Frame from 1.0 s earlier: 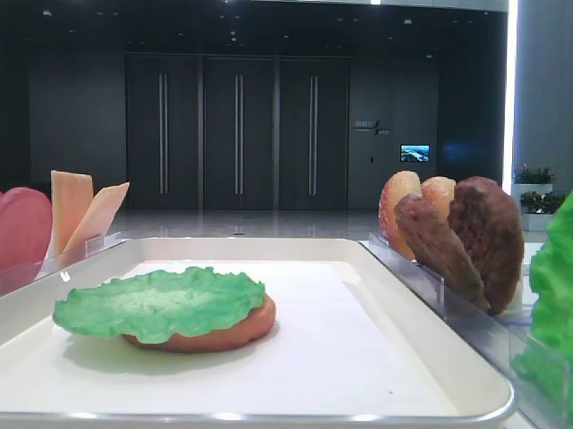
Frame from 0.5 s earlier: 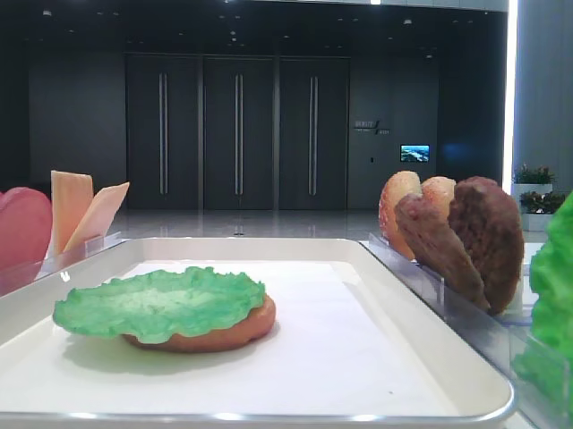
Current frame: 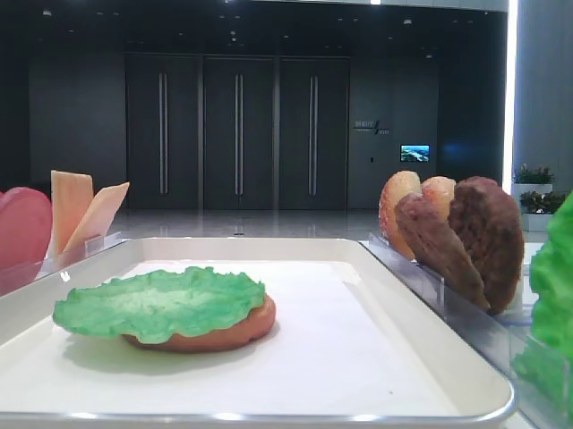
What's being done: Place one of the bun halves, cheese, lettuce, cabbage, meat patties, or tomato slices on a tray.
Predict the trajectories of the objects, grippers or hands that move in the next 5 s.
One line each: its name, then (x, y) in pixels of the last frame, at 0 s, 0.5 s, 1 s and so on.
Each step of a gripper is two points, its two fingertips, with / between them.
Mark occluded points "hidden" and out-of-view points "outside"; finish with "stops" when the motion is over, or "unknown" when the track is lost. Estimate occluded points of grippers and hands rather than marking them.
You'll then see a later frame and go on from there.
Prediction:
red tomato slice: (20, 240) (20, 240) (20, 240) (20, 240) (20, 240) (20, 240) (21, 230) (57, 192) (153, 189) (191, 211) (200, 219)
black robot gripper: outside outside outside (82, 121)/(2, 131) (80, 144)/(1, 153) (76, 181)/(1, 188) (63, 199)/(2, 203) (65, 161)/(40, 164) (148, 155)/(126, 163) (183, 176)/(161, 186) (192, 185)/(170, 195)

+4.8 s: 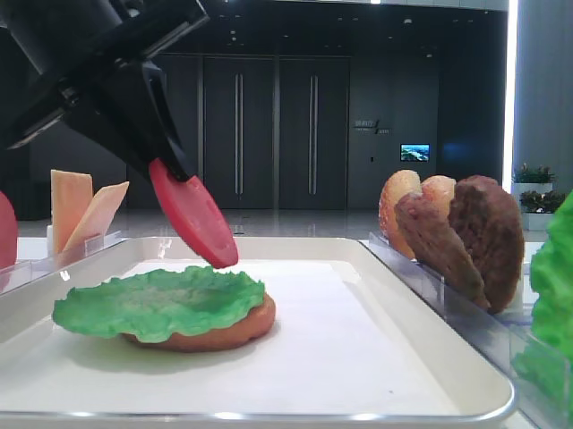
red tomato slice: (193, 214) (211, 228) (218, 235) (199, 231) (178, 240) (142, 280) (128, 297) stops
black robot gripper: (185, 180)/(164, 189) (201, 193)/(179, 203) (206, 199)/(184, 209) (192, 193)/(170, 202) (175, 199)/(152, 207) (143, 156)/(80, 185) (78, 87)/(19, 118) outside outside outside outside

